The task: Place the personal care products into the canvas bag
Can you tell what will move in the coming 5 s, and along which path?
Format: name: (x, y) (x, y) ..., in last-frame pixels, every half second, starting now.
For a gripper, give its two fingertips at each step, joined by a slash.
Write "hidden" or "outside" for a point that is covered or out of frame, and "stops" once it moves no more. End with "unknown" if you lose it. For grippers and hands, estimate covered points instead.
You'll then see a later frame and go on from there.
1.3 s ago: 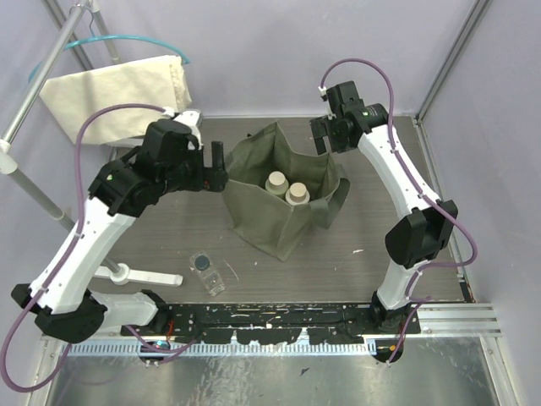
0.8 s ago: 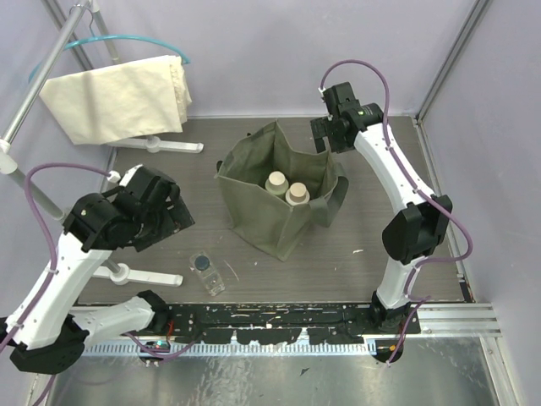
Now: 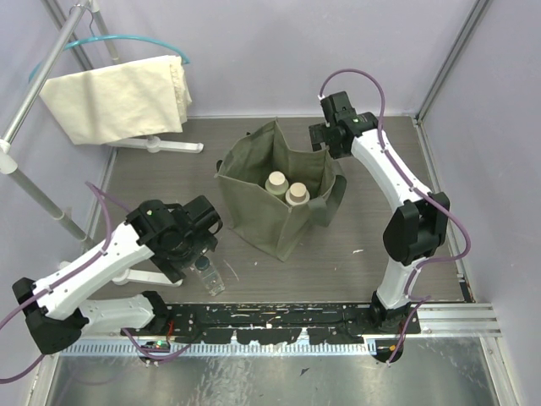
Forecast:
clear bottle with dark cap and yellow label: (207, 273) (207, 273) (217, 260) (229, 244) (251, 211) (267, 184) (283, 176) (279, 187) (274, 194) hidden hidden
robot's left gripper: (185, 273)/(210, 249) (198, 274)/(217, 252) (203, 275)/(215, 263) (226, 234)/(242, 229) (237, 204)/(254, 205) (259, 178)/(275, 182) (273, 166)/(287, 172) (262, 187)/(275, 195) (260, 191)/(273, 200) (263, 196)/(274, 205) (265, 202)/(276, 211)
robot's right gripper: (323, 160)/(352, 153) (324, 159)/(354, 153) (324, 160)/(354, 153) (324, 161)/(354, 154) (326, 166)/(356, 159) (327, 154)/(358, 147) (329, 153)/(360, 146) (327, 153)/(358, 146) (326, 155)/(356, 148) (326, 151)/(357, 143) (327, 150)/(358, 142)

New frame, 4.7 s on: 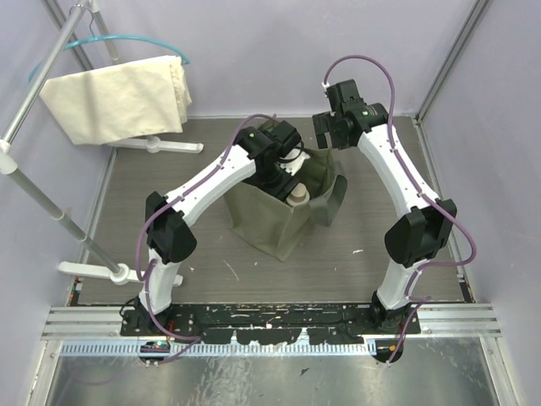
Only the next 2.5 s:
robot's left gripper: (264, 201)/(276, 210) (264, 199)/(280, 212) (266, 181)/(288, 199) (215, 130)/(248, 138) (172, 144)/(202, 140) (171, 151)/(200, 144)
robot's right gripper: (327, 149)/(358, 142) (327, 150)/(358, 142) (325, 145)/(356, 138) (323, 129)/(354, 122) (350, 123)/(382, 123) (348, 135)/(378, 136)

